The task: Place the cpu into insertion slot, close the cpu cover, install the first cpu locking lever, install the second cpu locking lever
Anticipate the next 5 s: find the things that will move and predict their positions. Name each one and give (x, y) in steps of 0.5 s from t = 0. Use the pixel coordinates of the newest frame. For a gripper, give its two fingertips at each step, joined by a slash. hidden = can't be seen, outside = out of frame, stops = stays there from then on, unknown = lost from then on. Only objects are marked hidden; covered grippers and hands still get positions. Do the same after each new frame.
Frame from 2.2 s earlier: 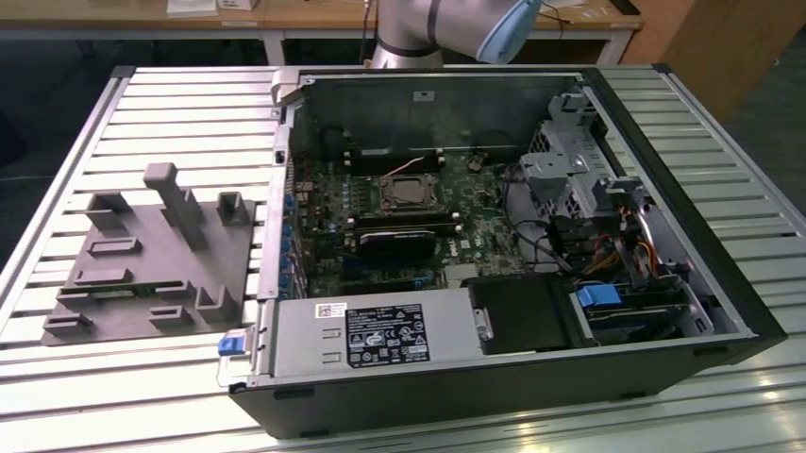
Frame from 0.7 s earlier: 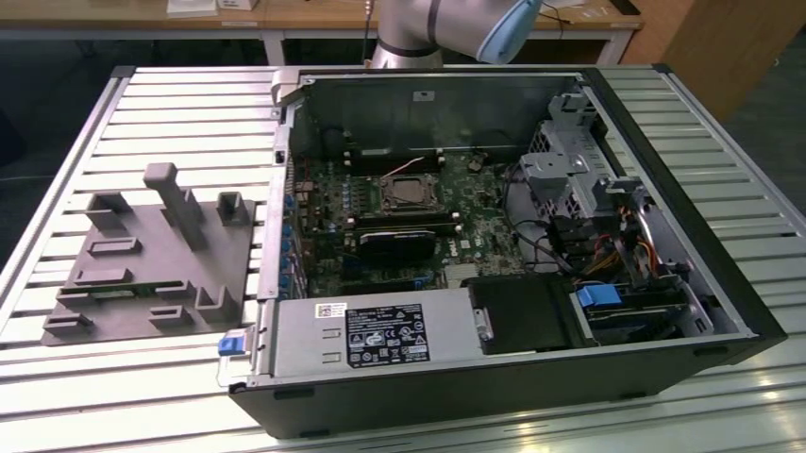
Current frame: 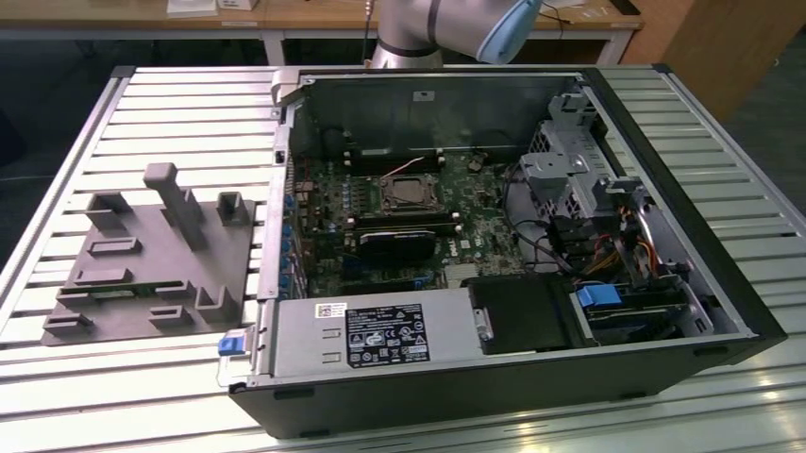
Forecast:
gripper: outside outside outside outside outside outside outside outside (385, 0)/(385, 0) (384, 7)/(384, 7) (384, 8)/(384, 8)

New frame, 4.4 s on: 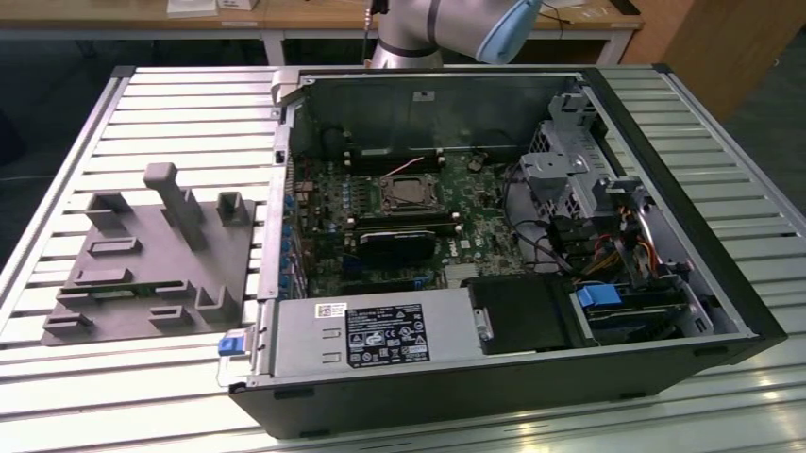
gripper: (384, 7)/(384, 7) (384, 8)/(384, 8) (384, 12)/(384, 12) (385, 20)/(385, 20) (386, 26)/(386, 26) (388, 31)/(387, 31) (390, 35)/(389, 35) (391, 37)/(390, 37) (393, 39)/(393, 39) (397, 42)/(397, 42) (399, 47)/(399, 47)

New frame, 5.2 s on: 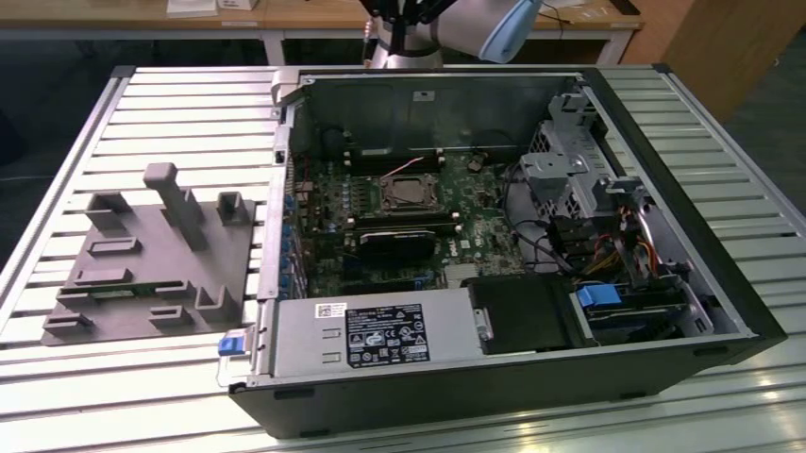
gripper: (400, 49)/(400, 49) (401, 54)/(401, 54) (401, 59)/(401, 59) (401, 62)/(401, 62) (401, 68)/(400, 68) (400, 75)/(400, 75) (400, 81)/(400, 81) (399, 88)/(399, 88) (399, 94)/(399, 94) (399, 100)/(399, 100) (398, 104)/(398, 104)

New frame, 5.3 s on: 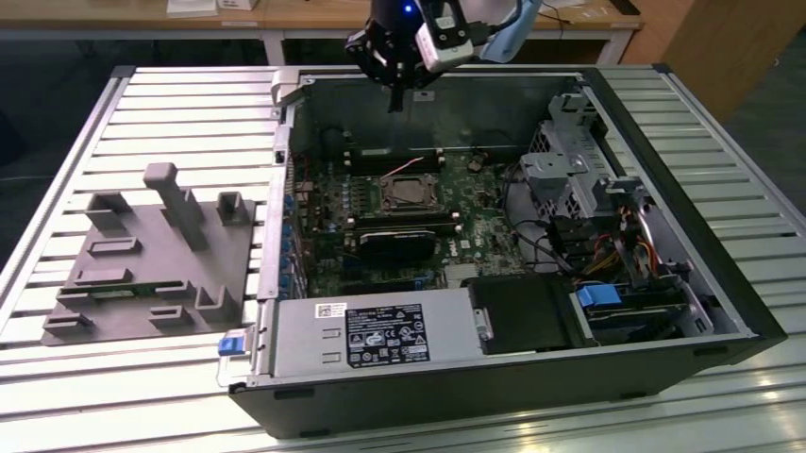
gripper: (398, 106)/(398, 106) (398, 111)/(398, 111) (398, 117)/(397, 117) (397, 122)/(397, 122) (397, 126)/(397, 126) (397, 129)/(396, 129) (397, 132)/(396, 132) (397, 136)/(397, 136) (399, 139)/(399, 139) stops

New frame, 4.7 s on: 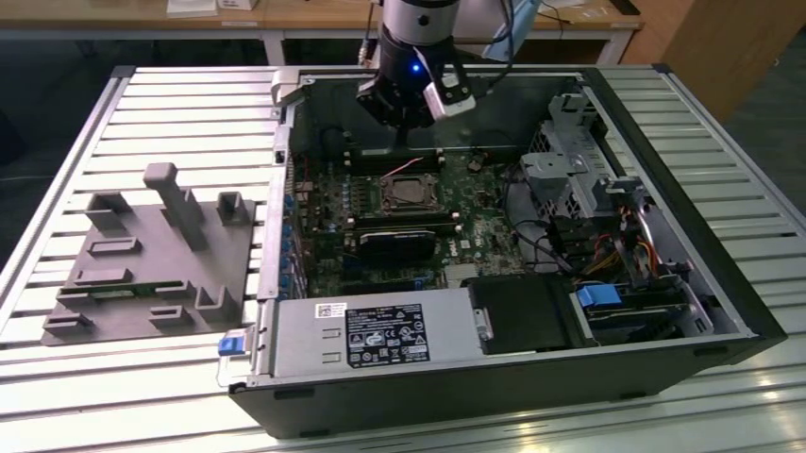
gripper: (403, 143)/(402, 143) (403, 145)/(403, 145) (406, 145)/(406, 145) (410, 144)/(410, 144) (410, 145)/(410, 145) (411, 146)/(411, 146) (413, 148)/(413, 148) (415, 150)/(415, 150) (418, 152)/(418, 152) stops

